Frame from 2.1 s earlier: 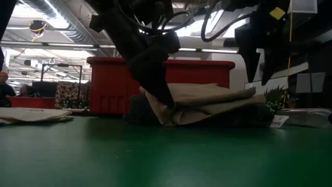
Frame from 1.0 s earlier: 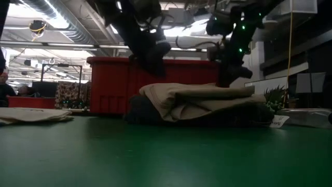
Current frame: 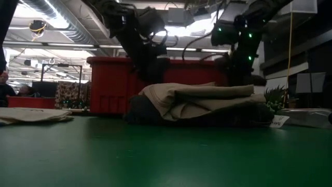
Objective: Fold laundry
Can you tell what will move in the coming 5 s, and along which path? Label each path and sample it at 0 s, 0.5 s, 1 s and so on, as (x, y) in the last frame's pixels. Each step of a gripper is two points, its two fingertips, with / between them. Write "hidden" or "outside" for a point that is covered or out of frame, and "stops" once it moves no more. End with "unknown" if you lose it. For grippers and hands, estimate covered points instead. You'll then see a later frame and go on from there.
left gripper: (147, 89)/(157, 88) (162, 69)/(168, 66) (155, 48)/(162, 43) (145, 33)/(151, 28) (132, 15)/(136, 11) (127, 8)/(131, 5) stops
right gripper: (234, 98)/(242, 99) (216, 85)/(221, 85) (221, 98)/(228, 99) (221, 94)/(227, 95) (204, 61)/(208, 61) (197, 42)/(200, 42) (198, 45)/(203, 45) (202, 58)/(208, 59) (205, 71)/(214, 72) (207, 76)/(216, 78) (207, 77)/(216, 78)

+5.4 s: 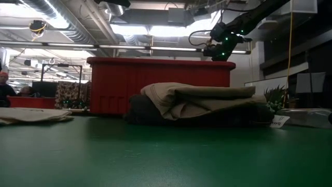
light blue jeans: hidden hidden hidden hidden (180, 67) (172, 52) (167, 45) (164, 44) (164, 44) (162, 43) (160, 42)
left gripper: (127, 8)/(131, 4) (127, 8)/(131, 4) (127, 8)/(131, 4) (127, 8)/(131, 4) (127, 8)/(131, 4) outside outside outside (140, 6)/(146, 3) outside outside
right gripper: (208, 77)/(216, 78) (209, 77)/(214, 78) (210, 76)/(213, 77) (195, 47)/(198, 48) (183, 23)/(186, 24) outside outside outside outside outside outside

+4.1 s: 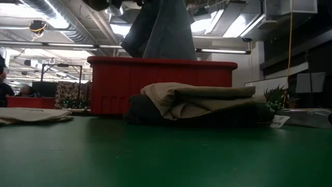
light blue jeans: (163, 44) (161, 43) (159, 42) (155, 40) (147, 37) (139, 34) (136, 35) (134, 37) stops
right gripper: outside outside outside outside outside outside outside (147, 15)/(153, 19) (148, 26)/(156, 31) (153, 37)/(160, 41) (160, 44)/(166, 47)

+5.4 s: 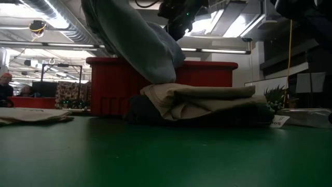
light blue jeans: (135, 38) (142, 39) (142, 38) (143, 33) (148, 35) (151, 36) (152, 36) stops
right gripper: (166, 46)/(169, 47) (182, 48)/(185, 48) (184, 41)/(187, 42) (184, 23)/(187, 24) outside outside outside outside outside outside outside

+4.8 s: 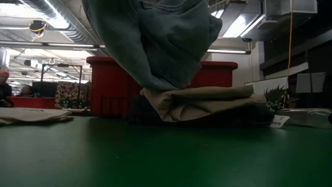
light blue jeans: (153, 37) (153, 38) (152, 40) (157, 40) (179, 42) (204, 47) (241, 60) (249, 92) (247, 94) (245, 96) (244, 98)
left gripper: outside outside outside outside outside outside (95, 18)/(142, 7) (92, 23)/(138, 17) (104, 30)/(136, 23) (116, 37)/(133, 30) (122, 46)/(131, 40)

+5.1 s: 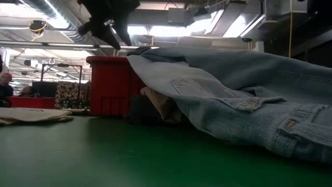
light blue jeans: (244, 98) (244, 98) (244, 98) (244, 98) (244, 98) (244, 96) (243, 90) (236, 91) (225, 96) (220, 99) (220, 99)
left gripper: (120, 50)/(130, 46) (123, 59)/(132, 56) (131, 59)/(141, 57) (134, 59)/(140, 57) (136, 58)/(139, 57) (134, 52)/(137, 51) (127, 39)/(130, 37) outside outside outside (55, 43)/(71, 44)
right gripper: outside outside outside outside (293, 67)/(328, 63) (300, 102)/(331, 97) (313, 92)/(329, 91) outside outside outside outside

